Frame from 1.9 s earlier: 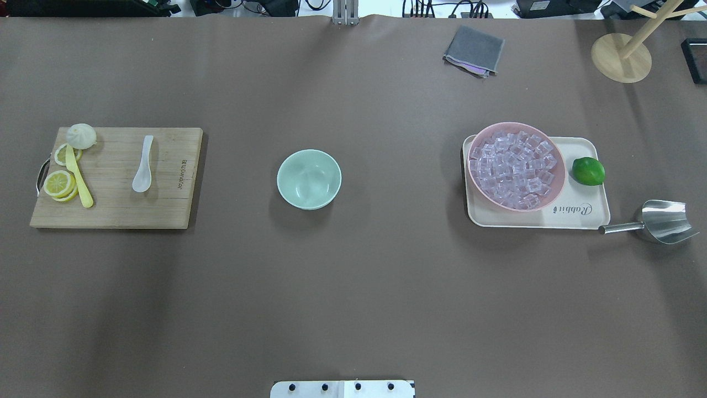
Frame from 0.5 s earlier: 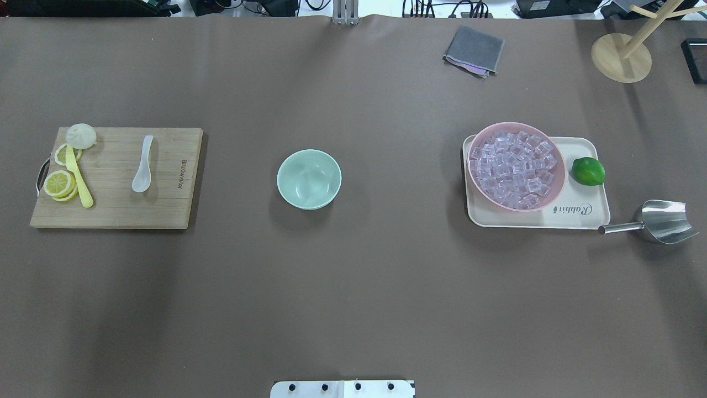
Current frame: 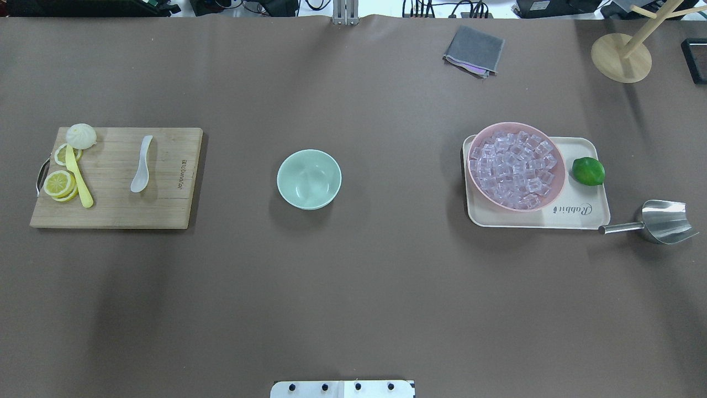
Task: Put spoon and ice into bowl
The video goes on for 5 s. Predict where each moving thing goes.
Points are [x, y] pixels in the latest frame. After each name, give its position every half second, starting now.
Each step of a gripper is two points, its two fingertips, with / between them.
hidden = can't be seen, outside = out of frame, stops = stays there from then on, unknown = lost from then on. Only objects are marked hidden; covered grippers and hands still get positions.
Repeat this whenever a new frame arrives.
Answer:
white ceramic spoon: [143, 166] [143, 166] [143, 166] [143, 166] [143, 166] [143, 166] [146, 165] [174, 160] [235, 158] [284, 170] [296, 179]
robot's left gripper: outside outside outside/[16, 140] [78, 139]/[116, 142] [118, 150]/[154, 153] [135, 155]/[158, 157] [151, 154]/[155, 155] [170, 145]/[172, 144] [238, 144]/[240, 143] [283, 156]/[286, 154] [288, 173]/[299, 168]
robot's right gripper: outside [696, 137]/outside [579, 135]/[631, 134] [530, 142]/[580, 147] [526, 144]/[576, 149] [525, 145]/[575, 150] [525, 145]/[575, 150] [526, 145]/[576, 149] [520, 142]/[569, 144] [510, 137]/[555, 138] [512, 140]/[556, 141]

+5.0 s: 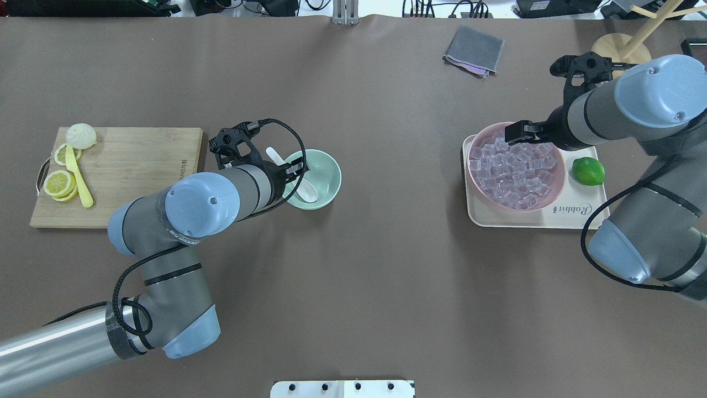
robot's left gripper: [286, 174]/[301, 168] [260, 173]/[301, 165] [203, 158]/[248, 160] [196, 157]/[241, 160] stops
robot's right gripper: [511, 140]/[556, 141] [512, 142]/[555, 143] [511, 149]/[548, 150] [510, 153]/[538, 154] [509, 163]/[537, 163] [501, 181]/[530, 187] [493, 193]/[521, 200] [492, 202]/[517, 208] [493, 207]/[512, 211] [497, 201]/[516, 205] [504, 195]/[523, 198]

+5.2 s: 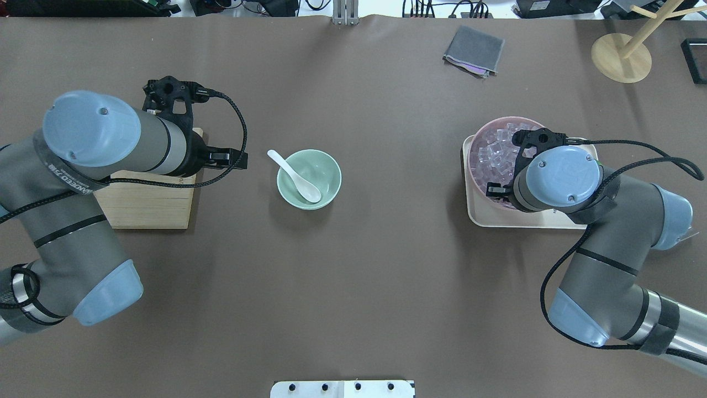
clear ice cube: hidden hidden hidden hidden [482, 164] [442, 160] hidden hidden hidden hidden [324, 192]
robot's left gripper: [196, 160]/[240, 163] [196, 160]/[240, 164] [196, 160]/[240, 164] [196, 160]/[240, 163] [145, 122]/[189, 134] [8, 73]/[53, 90] outside outside outside outside outside
robot's right gripper: [505, 196]/[524, 198] [506, 201]/[522, 202] [511, 195]/[522, 195] [512, 178]/[523, 178] [483, 156]/[494, 157] [430, 155]/[442, 157] [351, 159]/[362, 161] [301, 169]/[312, 171] [286, 175]/[315, 183] [303, 153]/[344, 167] [410, 142]/[455, 149]

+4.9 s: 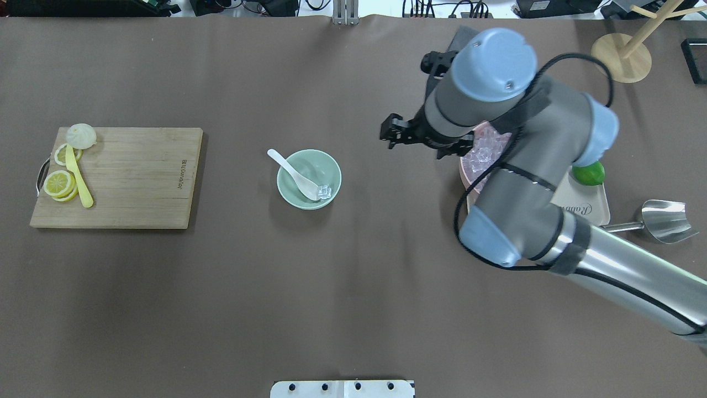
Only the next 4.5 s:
robot's right gripper: [388, 144]/[432, 153] [499, 128]/[545, 130] [653, 151]/[699, 144] outside outside stops

